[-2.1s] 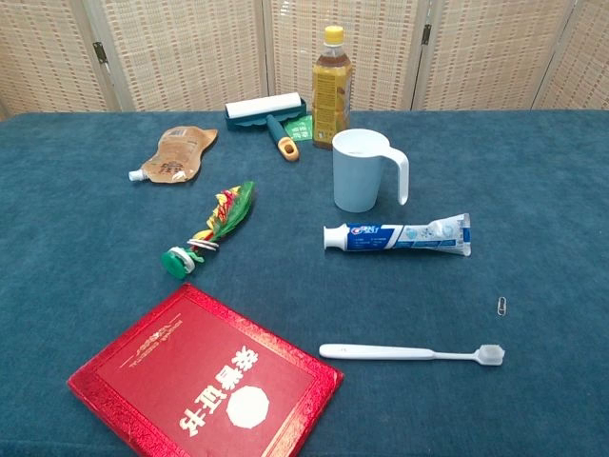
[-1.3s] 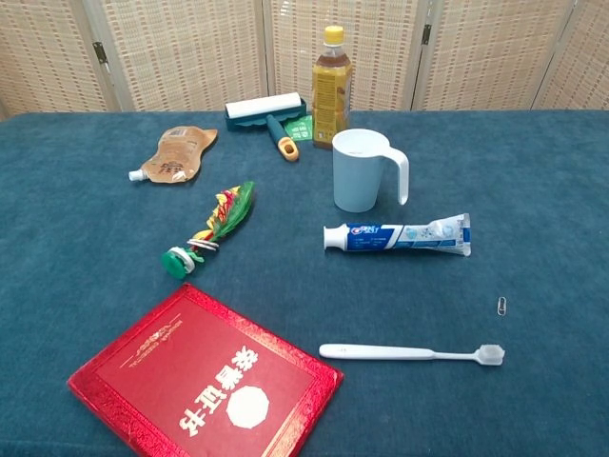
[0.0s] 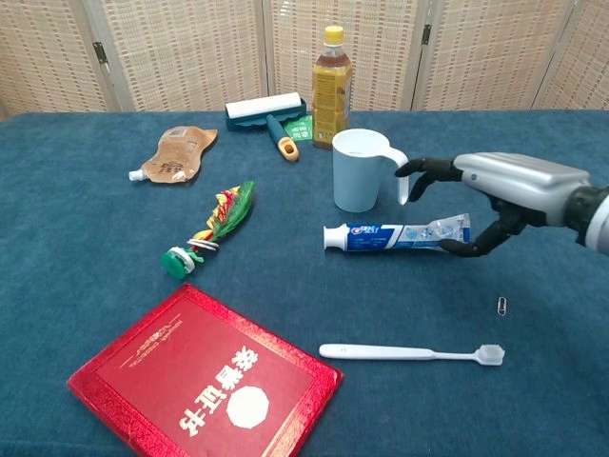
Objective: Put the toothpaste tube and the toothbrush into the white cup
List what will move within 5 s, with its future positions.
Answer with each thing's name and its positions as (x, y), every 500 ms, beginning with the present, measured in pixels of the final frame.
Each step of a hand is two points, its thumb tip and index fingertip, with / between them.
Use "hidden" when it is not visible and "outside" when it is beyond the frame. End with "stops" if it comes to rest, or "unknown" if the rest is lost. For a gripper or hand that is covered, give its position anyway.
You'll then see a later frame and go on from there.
blue and white toothpaste tube: (399, 236) (399, 236) (399, 236) (399, 235) (406, 232) (435, 219) (495, 204) (515, 200) (505, 201) (448, 204) (443, 201)
silver and black robot hand: (442, 244)/(413, 199) (394, 253)/(368, 210) (426, 256)/(404, 220) (424, 256)/(409, 225) (428, 247)/(420, 225) (461, 227)/(451, 210) (518, 201)/(502, 190) (539, 191)/(516, 182) (533, 185)/(503, 178) (499, 185)/(423, 149) (492, 201)/(412, 153)

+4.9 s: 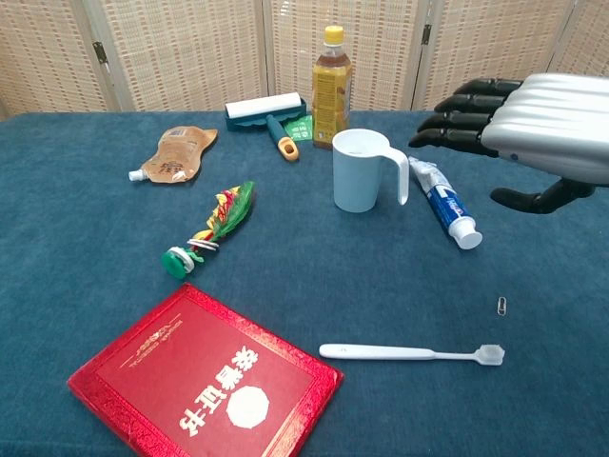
blue and white toothpaste tube: (443, 201) (441, 203) (440, 202) (459, 191) (475, 178) (473, 187) (472, 185) (467, 186) (460, 156) (457, 83) (389, 52)
silver and black robot hand: (494, 194)/(411, 144) (483, 226)/(418, 190) (458, 235)/(402, 211) (511, 234)/(459, 200) (526, 206)/(483, 158) (498, 187)/(485, 153) (468, 194)/(463, 166) (444, 195)/(446, 172) (436, 156)/(446, 133) (453, 71)/(468, 40) (391, 24)/(405, 4)

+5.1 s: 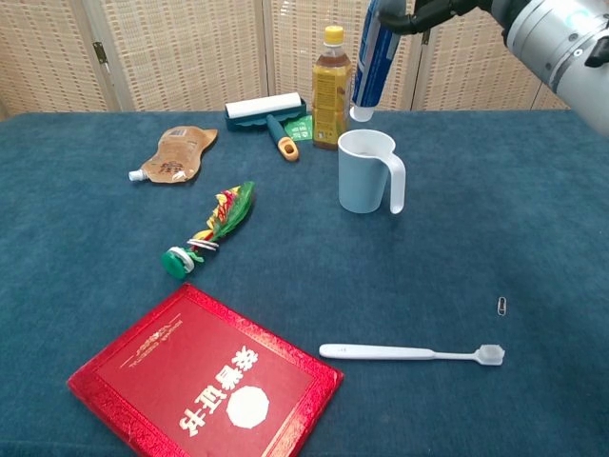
blue and white toothpaste tube: (379, 49) (382, 71) (373, 114) (367, 136) (359, 134) stops
silver and black robot hand: (382, 18)/(396, 0) (383, 46)/(401, 20) (373, 94)/(388, 70) (365, 124)/(381, 100) (379, 115)/(382, 71) (412, 72)/(406, 13) (422, 120)/(408, 80) (403, 249)/(374, 203) (400, 336)/(366, 293) (359, 356)/(328, 317) (351, 362)/(326, 331)

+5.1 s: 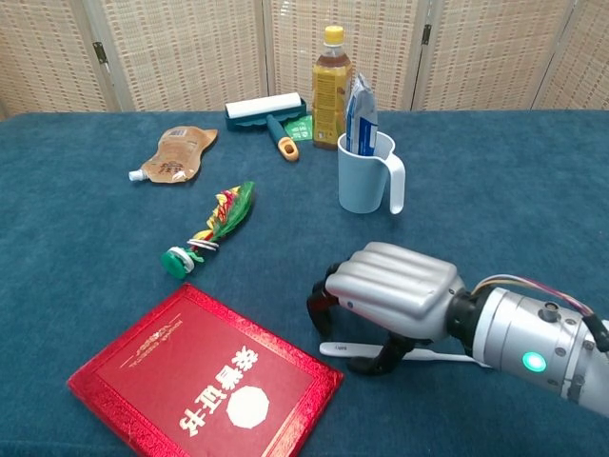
white toothbrush: (411, 353) (416, 344) (416, 341) (413, 334) (412, 331) (411, 328) (410, 318) (404, 292) (375, 257) (364, 242) (353, 247)
silver and black robot hand: (350, 364)/(326, 334) (374, 359)/(354, 336) (373, 354)/(356, 334) (370, 347)/(340, 323) (368, 346)/(334, 325) (368, 348)/(343, 333) (369, 342)/(352, 331) (370, 309)/(353, 294) (366, 238)/(346, 219) (394, 208)/(370, 183) (440, 211)/(412, 170)

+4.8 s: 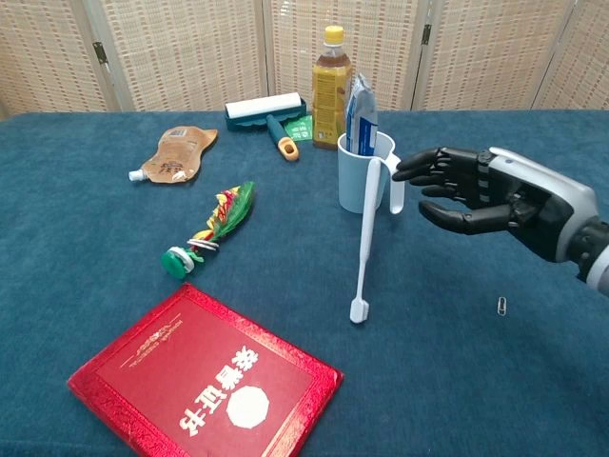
white toothbrush: (366, 242) (333, 254) (333, 254) (333, 254) (333, 254) (337, 254) (351, 254) (347, 230) (348, 124) (406, 43) (440, 38)
silver and black robot hand: (422, 206)/(395, 177) (468, 220)/(437, 159) (401, 250)/(355, 219) (362, 250)/(322, 229) (351, 259)/(320, 243) (350, 265)/(329, 255) (351, 269)/(340, 263) (345, 244)/(334, 237) (349, 140)/(330, 134) (411, 48)/(391, 38) (449, 49)/(427, 31)

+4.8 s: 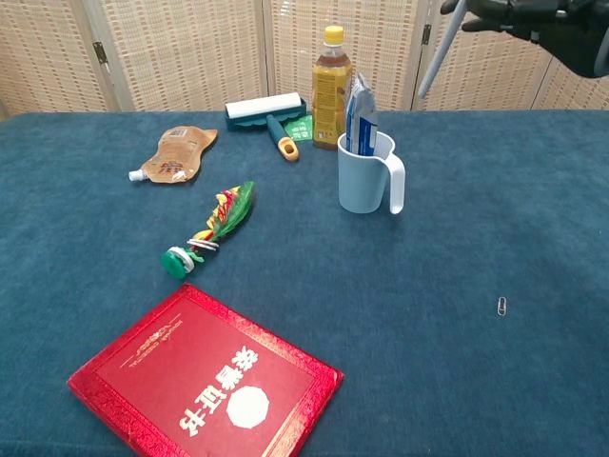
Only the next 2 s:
white toothbrush: (455, 22) (417, 63) (394, 89) (391, 118) (388, 140)
silver and black robot hand: (464, 27)/(442, 10) (426, 82)/(404, 63) (404, 107)/(382, 86) (453, 98)/(434, 68) (492, 90)/(477, 54)

